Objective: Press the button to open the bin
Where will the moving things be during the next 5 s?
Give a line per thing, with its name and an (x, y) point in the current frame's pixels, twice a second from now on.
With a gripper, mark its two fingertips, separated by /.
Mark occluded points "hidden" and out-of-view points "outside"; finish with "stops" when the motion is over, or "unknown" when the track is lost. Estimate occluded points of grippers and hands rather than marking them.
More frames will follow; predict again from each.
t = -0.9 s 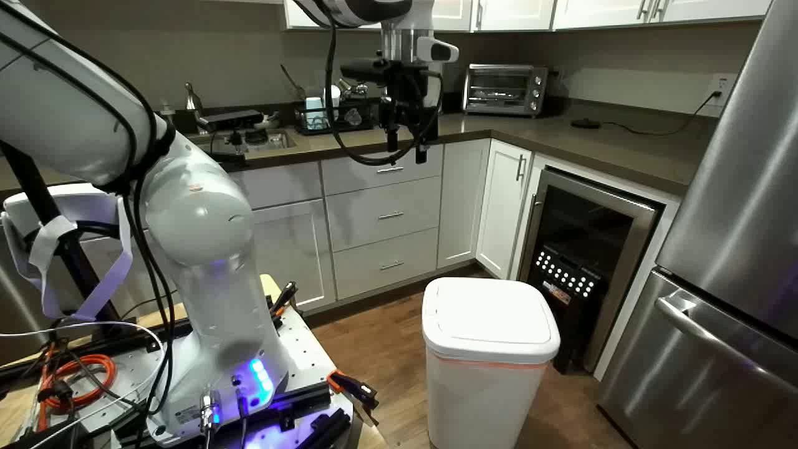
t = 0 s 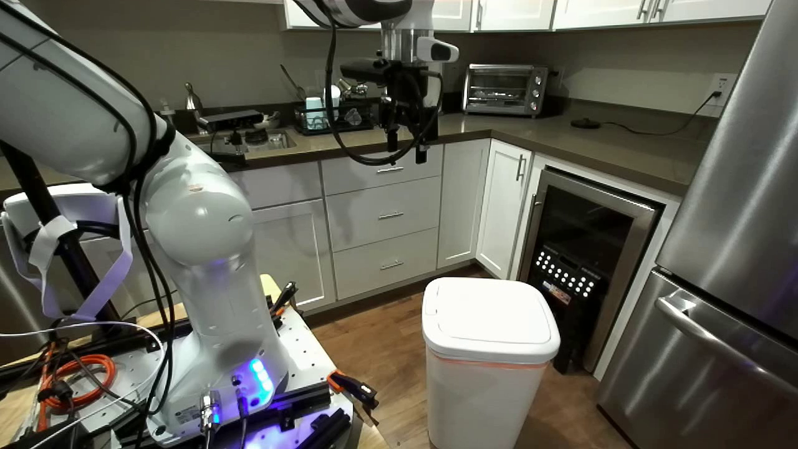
black two-finger gripper: (393, 151)/(421, 162) (393, 151)/(421, 162) (395, 159)/(423, 171) (408, 217)/(434, 232) (416, 262)/(442, 278) (421, 277)/(444, 293) (428, 289)/(439, 297) (429, 296)/(432, 297) (418, 292)/(420, 293) (406, 287)/(409, 289) (398, 284)/(400, 286)

